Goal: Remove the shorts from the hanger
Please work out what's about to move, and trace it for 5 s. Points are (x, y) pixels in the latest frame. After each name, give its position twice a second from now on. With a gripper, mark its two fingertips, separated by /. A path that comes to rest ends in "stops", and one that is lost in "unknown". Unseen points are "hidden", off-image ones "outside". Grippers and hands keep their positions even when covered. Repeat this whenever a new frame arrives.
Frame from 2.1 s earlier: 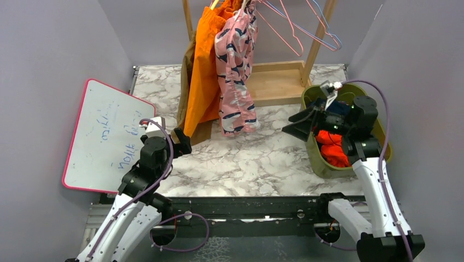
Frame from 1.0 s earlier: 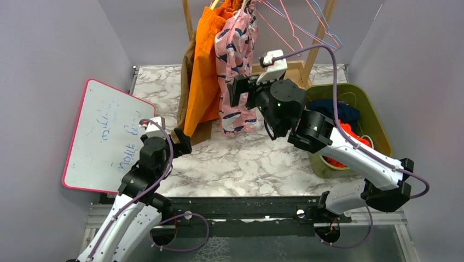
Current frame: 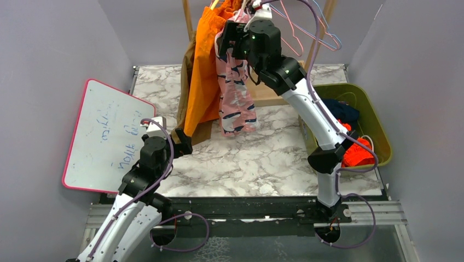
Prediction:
pink patterned shorts: (236, 69) (242, 72) (241, 72) (243, 72) (247, 74) (248, 73) (250, 71) (254, 86) (259, 109) (264, 133) (261, 143)
beige wooden hanger: (242, 13) (246, 14) (246, 14) (248, 14) (251, 13) (251, 12) (251, 12) (253, 29) (255, 55) (256, 81) (246, 116)
robot's right gripper: (218, 40)/(242, 41) (235, 38)/(254, 38) (235, 33)/(254, 32) (238, 33)/(249, 33) (246, 22)/(258, 22) (251, 15)/(262, 15) (242, 17)/(252, 16) (243, 17)/(253, 15) (247, 24)/(257, 21) (269, 96)/(277, 91) (254, 153)/(257, 150)

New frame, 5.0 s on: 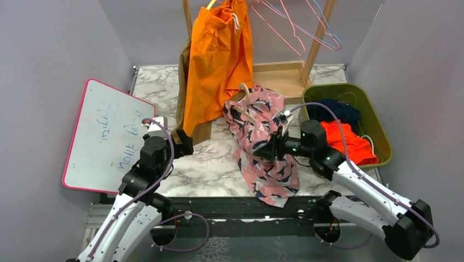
pink patterned shorts: (262, 143) (240, 143) (241, 143) (241, 147) (241, 149) (240, 150) (239, 151) (237, 154) (234, 159) (231, 168) (231, 169)
beige wooden hanger: (248, 116) (221, 126) (221, 130) (221, 134) (219, 137) (216, 140) (215, 142) (213, 144) (210, 145) stops
robot's left gripper: (169, 141)/(191, 138) (188, 140)/(205, 140) (206, 133)/(218, 136) (221, 130)/(230, 134) (221, 131)/(223, 132) (218, 134)/(221, 135) (217, 137)/(219, 138) (215, 140)/(218, 141) (205, 138)/(208, 138) (199, 140)/(202, 139) (203, 136)/(206, 136)
robot's right gripper: (254, 152)/(258, 149) (251, 160)/(251, 160) (253, 165)/(253, 164) (253, 168)/(253, 167) (253, 168)/(253, 168) (252, 155)/(258, 147) (235, 159)/(240, 154) (237, 152)/(238, 151) (253, 146)/(254, 146) (262, 149)/(262, 149) (263, 150)/(263, 150)

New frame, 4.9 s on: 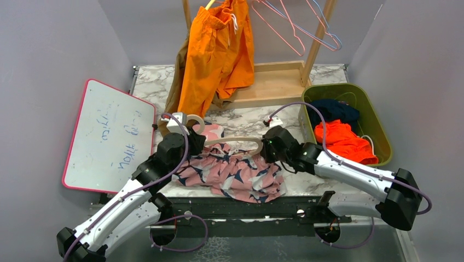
beige wooden hanger: (209, 143) (209, 143) (210, 144) (212, 146) (215, 149) (238, 134) (261, 119) (279, 101) (277, 67) (276, 34) (279, 26)
robot's left gripper: (202, 137)/(205, 136) (202, 135)/(205, 135) (203, 136)/(206, 136) (210, 135)/(212, 136) (210, 136)/(212, 136) (206, 137)/(222, 141) (201, 137)/(218, 142) (185, 137)/(205, 140) stops
robot's right gripper: (263, 152)/(263, 152) (263, 145)/(268, 144) (268, 142)/(285, 137) (256, 159)/(265, 151) (260, 161)/(261, 160) (278, 152)/(279, 152) (300, 142)/(300, 141) (311, 125)/(312, 124) (298, 86)/(299, 86) (293, 57)/(294, 57) (294, 41)/(295, 41)

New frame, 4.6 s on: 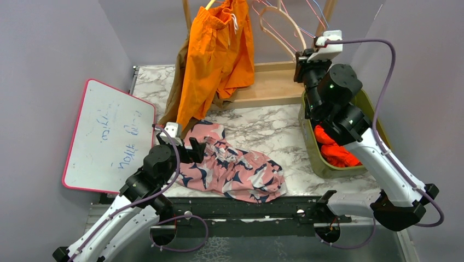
pink patterned shorts: (228, 166) (228, 166) (228, 166) (228, 166) (228, 166) (228, 166) (228, 166) (228, 166) (231, 160) (239, 144) (248, 128)
beige wooden hanger: (282, 30) (279, 25) (275, 19) (274, 17) (276, 19) stops
robot's left gripper: (184, 139)/(205, 143) (184, 140)/(205, 143) (185, 140)/(206, 144) (186, 141)/(207, 145) (186, 141)/(207, 145) (186, 141)/(207, 145) (179, 140)/(201, 141) (172, 140)/(194, 139) stops
robot's right gripper: (297, 52)/(298, 52) (292, 38)/(293, 38) (297, 30)/(298, 30) (300, 30)/(300, 30) (292, 46)/(305, 45) (298, 75)/(319, 74) (269, 133)/(282, 132) (226, 170)/(240, 157) (217, 169)/(229, 153) (240, 158)/(240, 158) (261, 117)/(262, 117)

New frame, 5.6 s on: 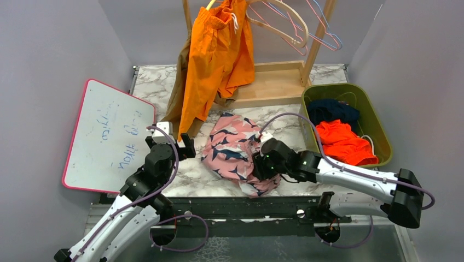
pink patterned shorts: (239, 153) (246, 143) (253, 133) (275, 119) (322, 107) (326, 106) (335, 110) (337, 116) (336, 116) (336, 118) (336, 120)
robot's right gripper: (253, 173)/(261, 169) (241, 179)/(259, 168) (253, 163)/(253, 163) (289, 125)/(290, 125) (329, 121)/(329, 121) (330, 116)/(331, 117) (339, 118)/(339, 118) (340, 133)/(341, 133) (334, 129)/(348, 141) (346, 116)/(363, 131) (322, 96)/(327, 99)

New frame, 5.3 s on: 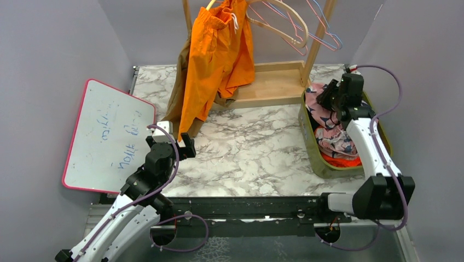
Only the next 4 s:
robot's right gripper: (319, 98)/(324, 100) (323, 114)/(330, 117) (319, 97)/(335, 104) (294, 104)/(308, 106) (277, 117)/(286, 112) (233, 139)/(246, 125) (217, 147)/(234, 133) (192, 75)/(219, 69) (185, 46)/(211, 45)

